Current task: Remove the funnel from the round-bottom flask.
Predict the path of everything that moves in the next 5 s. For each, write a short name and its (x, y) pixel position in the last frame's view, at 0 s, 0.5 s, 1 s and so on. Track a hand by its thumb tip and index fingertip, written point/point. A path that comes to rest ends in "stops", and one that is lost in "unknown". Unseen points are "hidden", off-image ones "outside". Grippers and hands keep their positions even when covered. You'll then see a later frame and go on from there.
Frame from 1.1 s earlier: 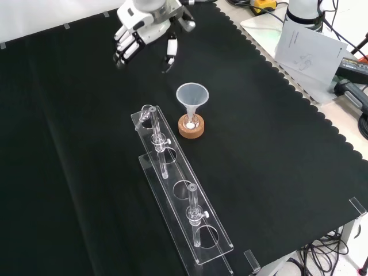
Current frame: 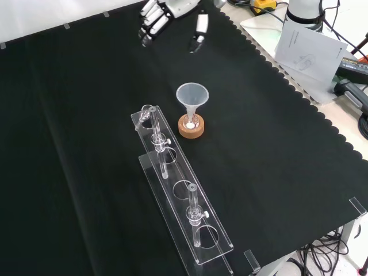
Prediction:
white five-fingered robot hand: (192, 51)/(145, 45) (202, 61)/(155, 57) (213, 71)/(165, 70) (223, 82)/(174, 83) (226, 86)/(177, 86) (228, 90)/(179, 90) (225, 95)/(176, 95) (221, 99)/(173, 100) (221, 104)/(173, 106) (220, 106)/(173, 109) (218, 105)/(173, 108)

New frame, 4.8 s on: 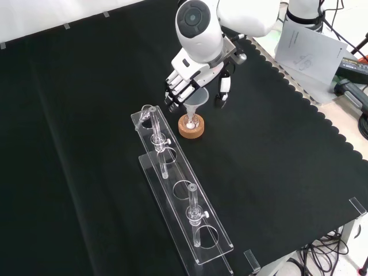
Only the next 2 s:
translucent plastic funnel: (192, 99) (193, 97) (194, 95) (194, 89) (196, 74)
white five-fingered robot hand: (219, 106)/(173, 110) (215, 103)/(173, 104) (211, 100)/(173, 97) (209, 95)/(172, 91) (210, 82)/(173, 75)

